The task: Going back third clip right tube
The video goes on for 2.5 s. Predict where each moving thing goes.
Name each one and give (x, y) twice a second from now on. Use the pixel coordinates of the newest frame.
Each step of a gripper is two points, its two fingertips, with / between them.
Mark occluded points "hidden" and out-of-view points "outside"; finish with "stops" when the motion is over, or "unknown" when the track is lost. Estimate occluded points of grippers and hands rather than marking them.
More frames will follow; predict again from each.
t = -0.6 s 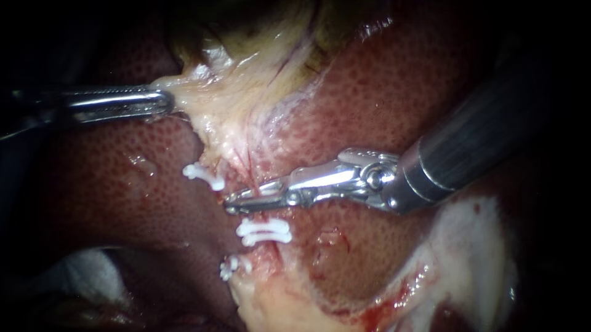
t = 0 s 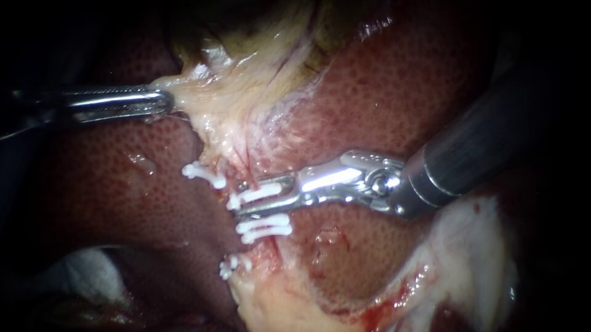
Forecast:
white surgical clip: (254, 195) (254, 195) (254, 196) (258, 196) (271, 196) (286, 196)
gallbladder: (251, 63) (251, 63) (251, 63) (253, 63) (261, 62) (271, 61)
left gripper: (171, 96)/(172, 107) (171, 96)/(172, 107) (171, 96)/(172, 107) (175, 98)/(176, 109) (200, 110)/(201, 121) (239, 128)/(240, 138)
right gripper: (236, 185)/(235, 215) (260, 177)/(260, 219) (307, 170)/(310, 217) (340, 167)/(347, 219) (350, 164)/(358, 217) (353, 163)/(360, 216)

